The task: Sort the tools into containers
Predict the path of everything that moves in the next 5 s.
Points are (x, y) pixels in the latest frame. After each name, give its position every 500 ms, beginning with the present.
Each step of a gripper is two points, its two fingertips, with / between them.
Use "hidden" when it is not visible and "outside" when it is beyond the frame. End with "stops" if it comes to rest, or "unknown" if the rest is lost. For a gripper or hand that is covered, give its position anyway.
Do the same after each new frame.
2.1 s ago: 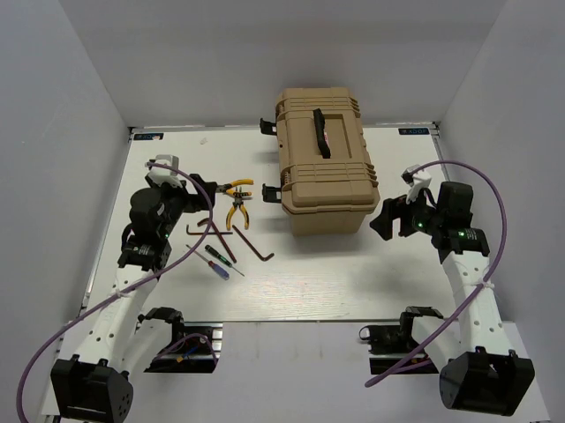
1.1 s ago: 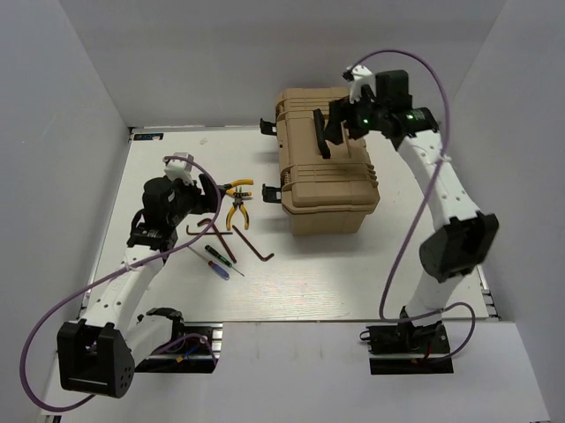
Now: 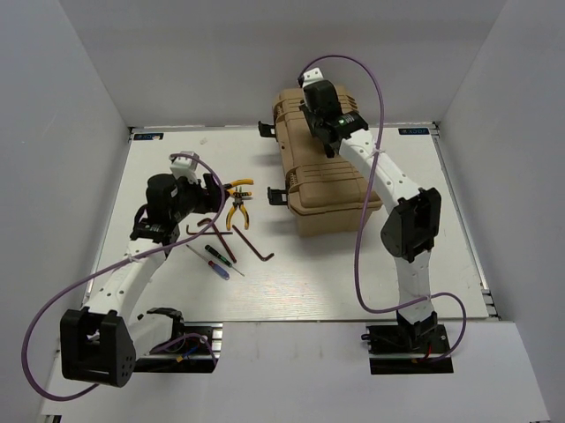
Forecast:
tan toolbox: (327, 162) (325, 164) (331, 161) (339, 159) (346, 160) (358, 159) (360, 159) (357, 159) (350, 161) stops
robot's left gripper: (209, 191)/(229, 193) (235, 167)/(249, 169) (276, 167)/(291, 167) (285, 167)/(301, 168) (288, 167)/(303, 168) (288, 168)/(303, 168) (288, 169)/(303, 168) (287, 169)/(300, 169) (280, 176)/(292, 176) (278, 179)/(295, 177) (267, 168)/(291, 168)
robot's right gripper: (318, 124)/(324, 122) (320, 121)/(326, 119) (336, 111)/(342, 110) (362, 107)/(368, 107) (409, 117)/(415, 119) (425, 124)/(431, 126) (454, 110)/(476, 116) (468, 92)/(496, 94) (437, 100)/(458, 100) (424, 112)/(442, 110) (390, 103)/(399, 99)

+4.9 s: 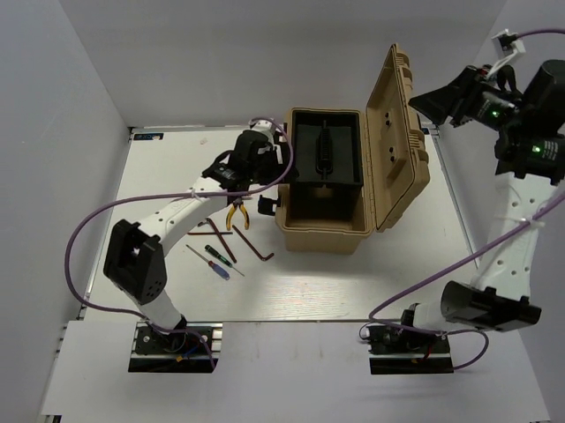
medium brown hex key: (252, 245) (252, 245) (252, 245) (252, 245) (252, 245) (252, 244) (247, 237) (244, 204) (271, 154) (303, 136) (303, 139)
robot's left gripper: (273, 173)/(296, 172) (211, 168)/(237, 163) (170, 214)/(188, 206) (161, 227)/(182, 217) (174, 234)/(195, 225) (184, 240)/(204, 230) (199, 257)/(215, 244) (202, 240)/(211, 232) (206, 237)/(218, 229) (212, 233)/(226, 224) (213, 236)/(224, 229)
robot's right gripper: (409, 99)/(421, 97) (294, 156)/(295, 155) (259, 223)/(261, 219) (252, 258)/(256, 247) (250, 250)/(255, 240) (254, 247)/(254, 247) (255, 248)/(255, 248) (236, 209)/(236, 209) (281, 144)/(281, 144) (307, 138)/(307, 138) (298, 142)/(304, 141)

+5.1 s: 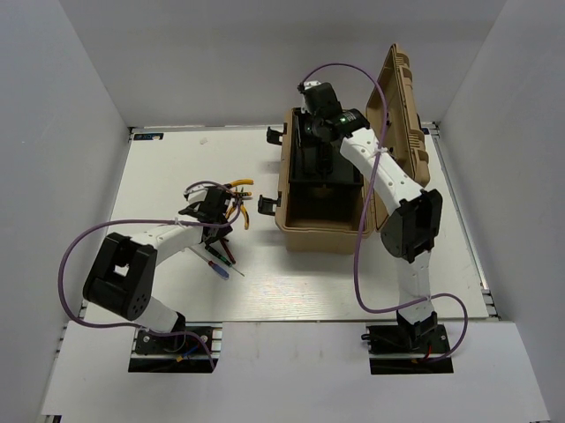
medium brown hex key: (303, 139) (303, 143) (304, 152) (305, 158) (305, 159) (305, 159) (305, 159) hidden (305, 159) stops
large brown hex key: (218, 238) (218, 238) (221, 229) (234, 188) (278, 157) (299, 153) (299, 156) hidden (299, 156) stops
robot's left gripper: (214, 236)/(223, 230) (217, 236)/(221, 234) (218, 232)/(220, 231) (229, 190)/(231, 189) (304, 125)/(306, 125) (310, 138)/(325, 139) (235, 133)/(243, 132) (159, 217)/(185, 201) (149, 238)/(166, 225) (152, 241)/(169, 228) (160, 244)/(177, 233)
robot's right gripper: (298, 143)/(304, 142) (298, 150)/(304, 149) (293, 156)/(307, 153) (300, 148)/(300, 148) (331, 122)/(331, 122) (318, 134)/(322, 132) (288, 156)/(288, 156) (222, 223)/(227, 217) (221, 245)/(225, 239) (217, 242)/(220, 236) (221, 236)/(221, 236)

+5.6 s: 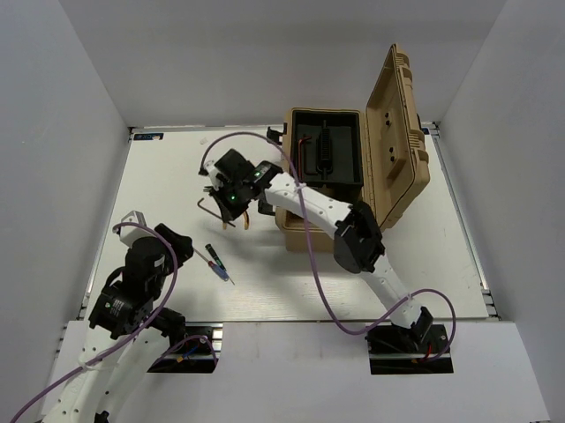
thin brown hex key: (215, 213) (232, 177) (293, 131) (298, 142) (300, 148) (303, 154) stops
green and black screwdriver: (218, 262) (218, 262) (218, 262) (218, 262) (218, 262) (220, 254) (226, 240) (286, 191) (336, 159) hidden hidden
robot's left gripper: (173, 248)/(189, 237) (180, 248)/(195, 238) (200, 250)/(215, 241) (205, 251)/(220, 242) (205, 253)/(219, 245) (209, 253)/(218, 248) (217, 221)/(220, 219) (274, 126)/(277, 125) (344, 136)/(346, 136) (341, 130)/(354, 128) (285, 116)/(285, 116)
robot's right gripper: (225, 221)/(225, 221) (234, 188)/(234, 188) (309, 141)/(309, 141) (304, 156)/(307, 156) (300, 158)/(310, 156) (297, 167)/(307, 164) (305, 165)/(305, 165) (338, 141)/(338, 141) (341, 140)/(341, 140) (322, 159)/(322, 159) (293, 204)/(293, 204)

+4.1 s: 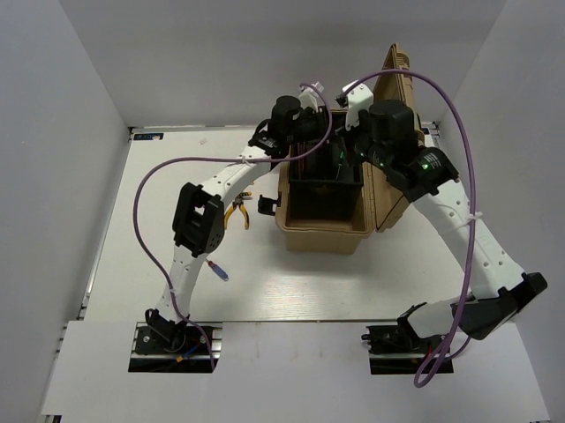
green and black screwdriver: (341, 160) hidden hidden (343, 167) (343, 167) (343, 167) (343, 167) hidden (342, 167) (339, 169) (335, 172)
blue-handled screwdriver: (210, 263) (210, 263) (210, 263) (210, 263) (210, 263) (215, 233) (222, 186) hidden hidden hidden (344, 152)
robot's left gripper: (346, 137)/(349, 136) (341, 127)/(354, 125) (252, 121)/(261, 119) (156, 221)/(180, 205) (144, 236)/(166, 219) (147, 240)/(170, 223) (158, 233)/(168, 226) (194, 221)/(214, 216) (204, 220)/(224, 215) (214, 207)/(233, 204) (217, 211)/(235, 209)
robot's right gripper: (339, 143)/(339, 143) (318, 164)/(318, 164) (284, 216)/(284, 216) (223, 251)/(229, 240) (211, 276)/(218, 262) (222, 264)/(222, 264) (223, 211)/(225, 209) (301, 129)/(305, 128) (340, 142)/(343, 141) (334, 155)/(356, 150) (325, 149)/(346, 146)

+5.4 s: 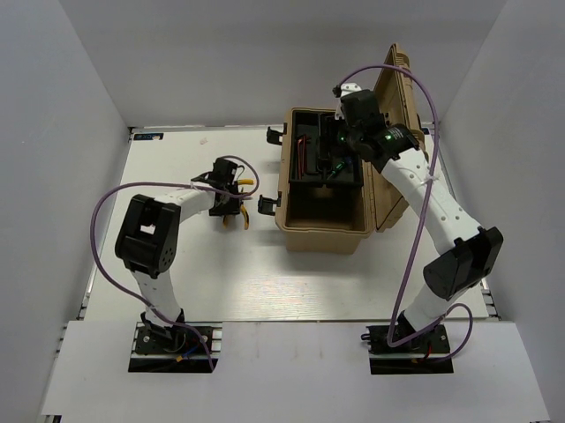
yellow-handled pliers: (237, 210) (234, 196) (234, 174) (269, 168) (304, 185) (316, 198) (311, 222) stops
yellow and black long-nose pliers: (230, 188) (219, 183) stops
robot's left gripper: (222, 214)/(233, 213) (230, 215)/(231, 215) (219, 175)/(221, 175) (264, 173)/(265, 174) (297, 190)/(298, 191) (308, 191)/(311, 197) (282, 181)/(282, 181) (218, 187)/(232, 178) (222, 171)/(229, 163) (220, 192)/(228, 185) (219, 195)/(227, 188)
robot's right gripper: (318, 149)/(339, 147) (315, 151)/(341, 147) (313, 152)/(338, 149) (323, 150)/(323, 150) (341, 129)/(341, 129) (345, 127)/(345, 127) (338, 137)/(338, 137) (320, 158)/(325, 156) (316, 162)/(320, 160) stops

